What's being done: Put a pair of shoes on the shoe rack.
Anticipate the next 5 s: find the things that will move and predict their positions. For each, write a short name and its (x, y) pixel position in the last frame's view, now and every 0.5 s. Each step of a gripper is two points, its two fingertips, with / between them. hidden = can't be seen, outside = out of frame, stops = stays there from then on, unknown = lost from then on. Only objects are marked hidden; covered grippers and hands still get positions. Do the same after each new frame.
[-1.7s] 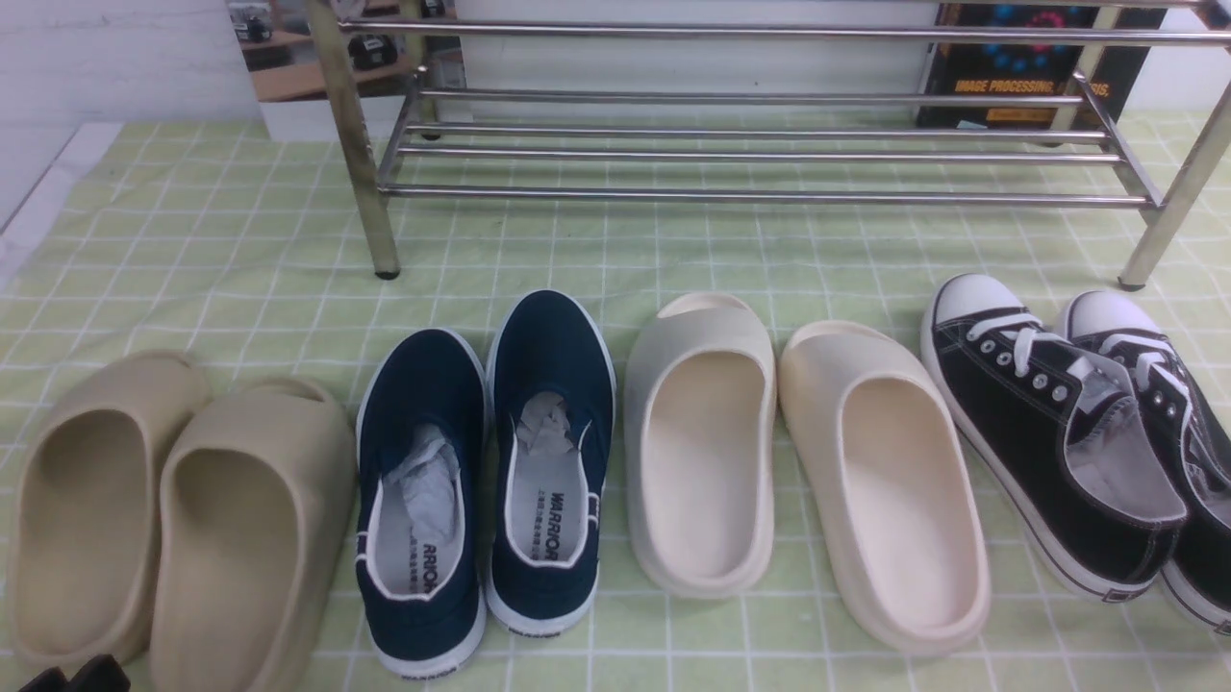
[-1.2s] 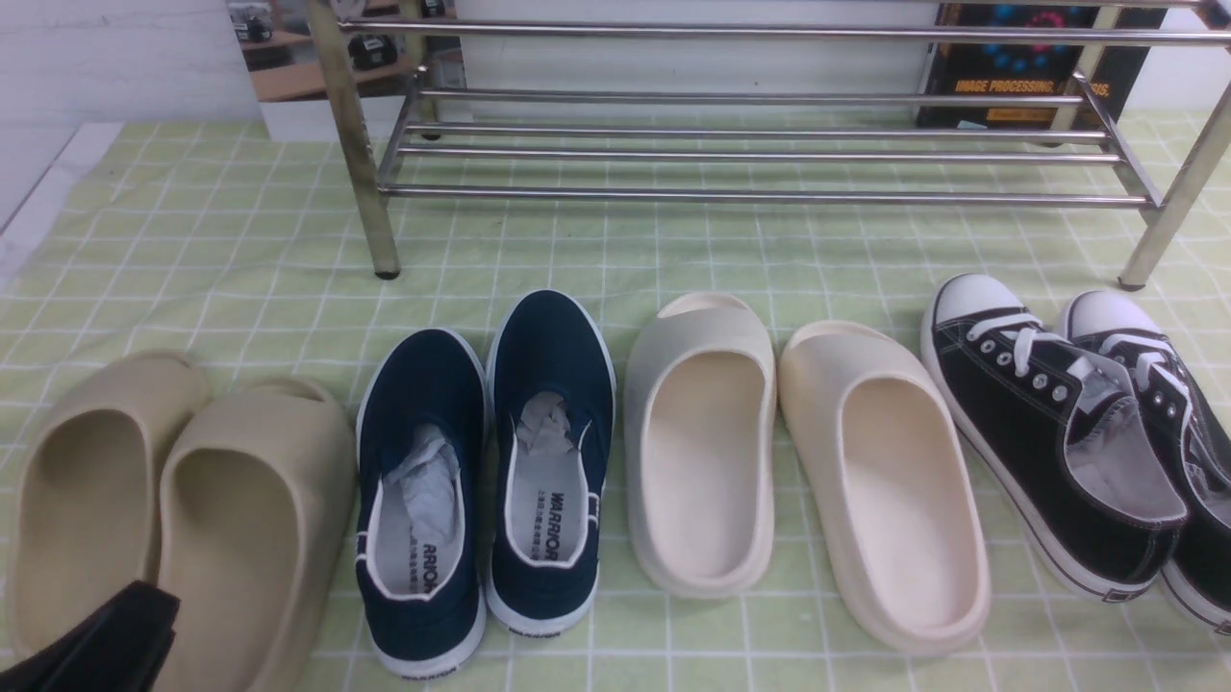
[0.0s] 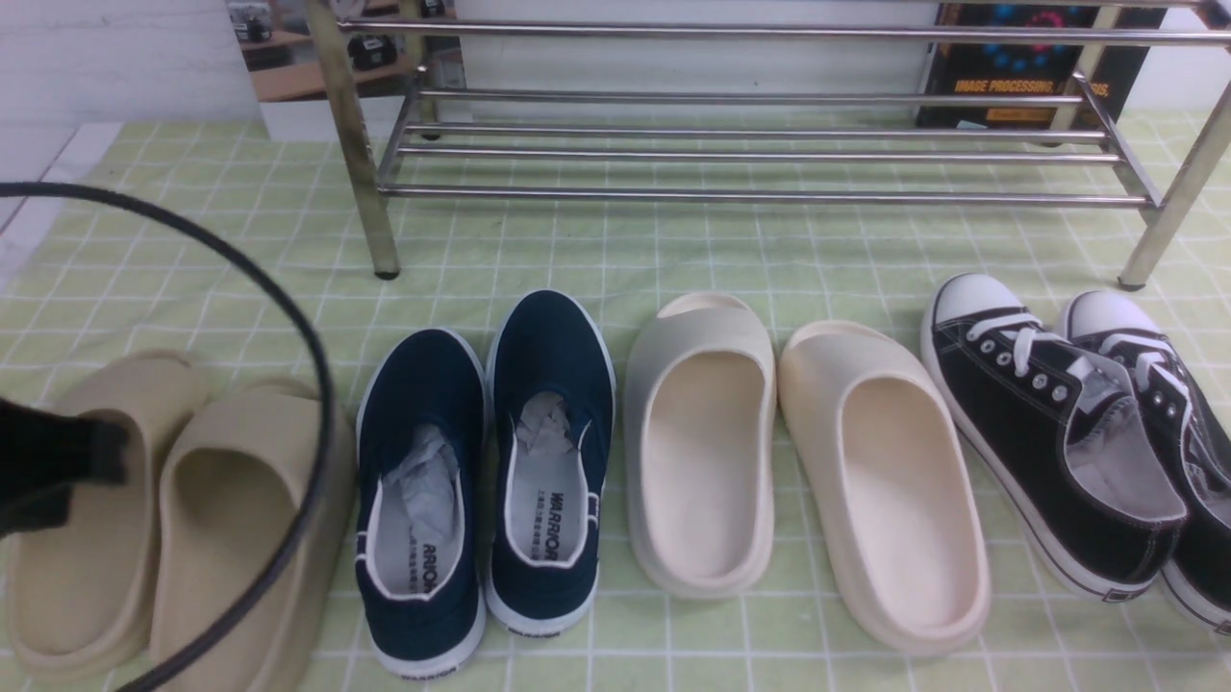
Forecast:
navy slip-on shoe: (421, 502) (421, 502) (420, 499) (440, 391) (470, 252) (498, 181) (522, 133) stops
robot's left gripper: (73, 487)/(73, 487) (328, 540)/(412, 533) (383, 565)/(410, 562) (372, 393)/(378, 392) (455, 275)/(460, 274) (476, 183)/(480, 182) (501, 146)/(505, 145) (503, 146)/(509, 145) (472, 116)/(508, 108) (536, 184)/(536, 184) (509, 244)/(509, 244)

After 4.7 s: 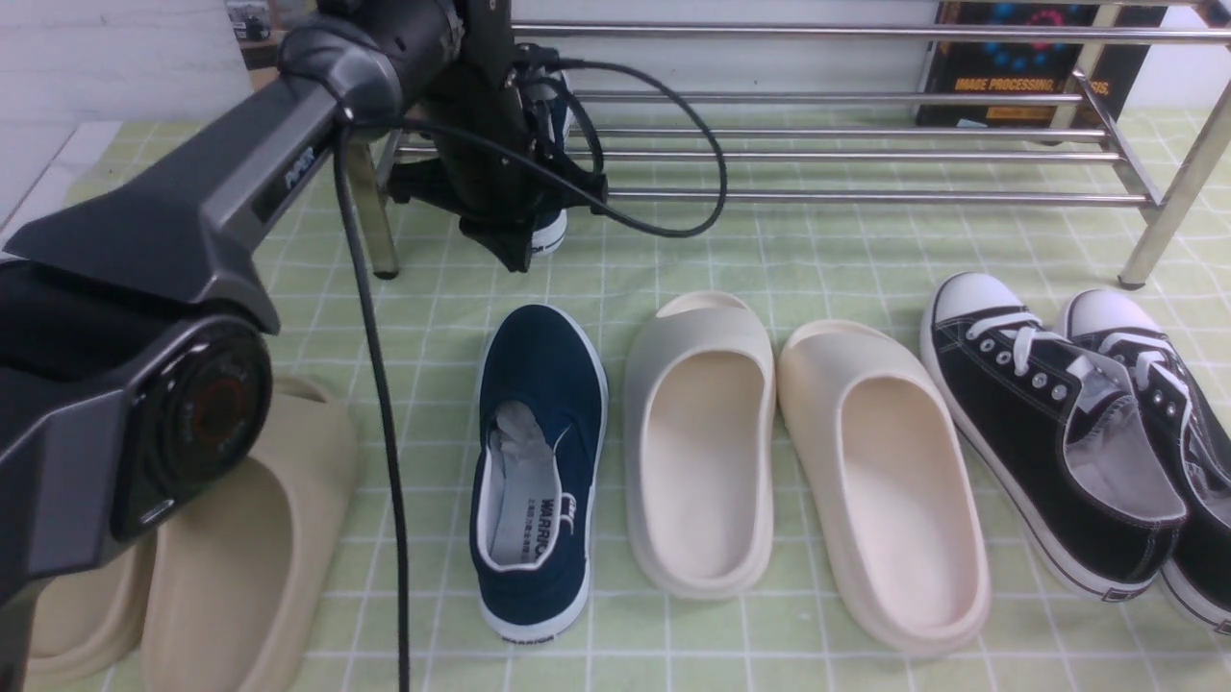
navy slip-on shoe: (539, 473) (539, 473) (539, 473) (539, 473) (539, 473) (539, 473) (539, 473) (539, 474) (563, 412) (597, 317) (627, 231)
robot's left gripper: (548, 257)/(548, 257) (520, 236)/(520, 236) (508, 200)/(508, 200) outside (335, 480)/(335, 480) (443, 475)/(443, 475) (454, 523)/(492, 527) (489, 530)/(539, 532) (515, 518)/(520, 519) (554, 272)/(558, 271) (645, 209)/(649, 208)

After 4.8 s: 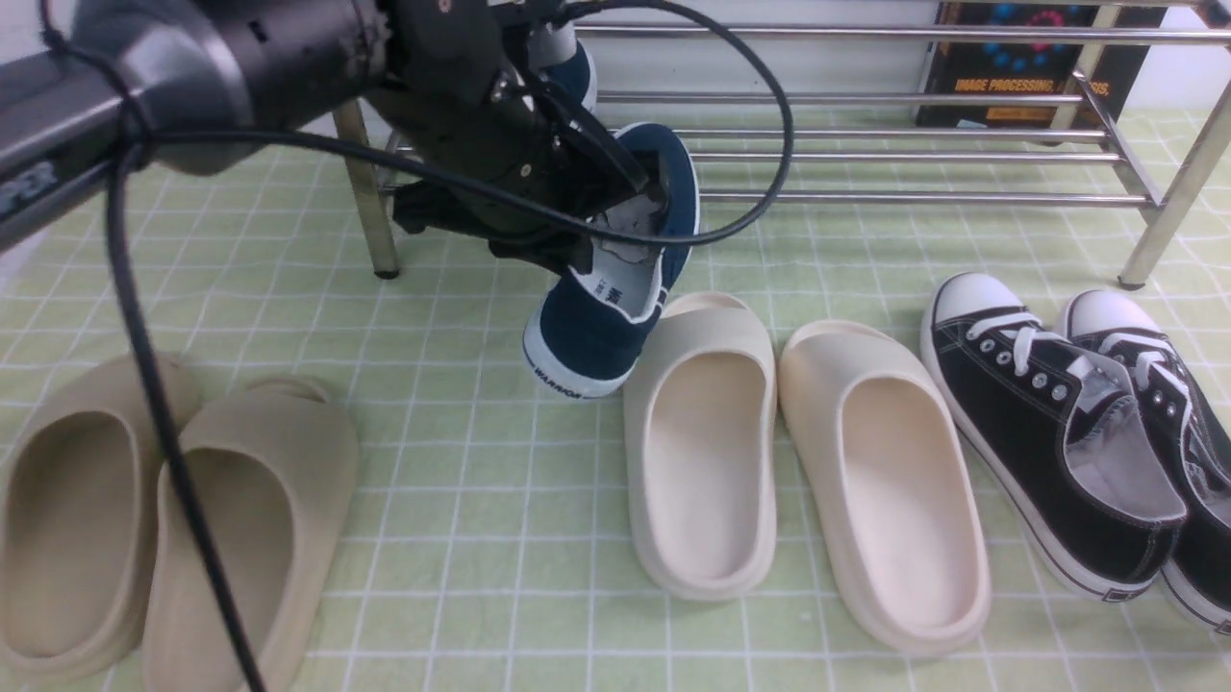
navy slip-on shoe: (617, 259) (640, 189) (652, 144) (649, 140) (645, 135) stops
robot's left gripper: (601, 253)/(605, 252) (671, 153)/(675, 151) (649, 137)/(652, 135) (620, 109)/(649, 97) (602, 97)/(604, 97) (664, 232)/(664, 232) (648, 196)/(648, 196) outside (52, 89)/(52, 89) outside outside

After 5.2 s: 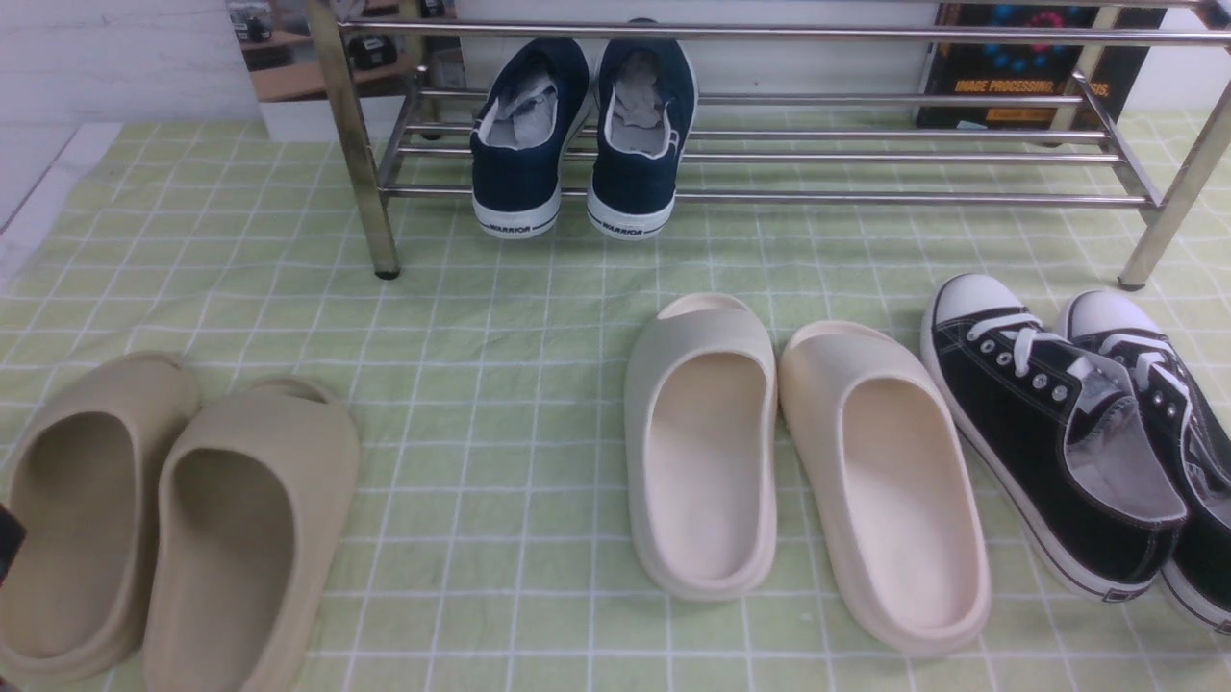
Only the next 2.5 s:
robot's left gripper: outside (54, 633)/(54, 633) (88, 686)/(88, 686) stops

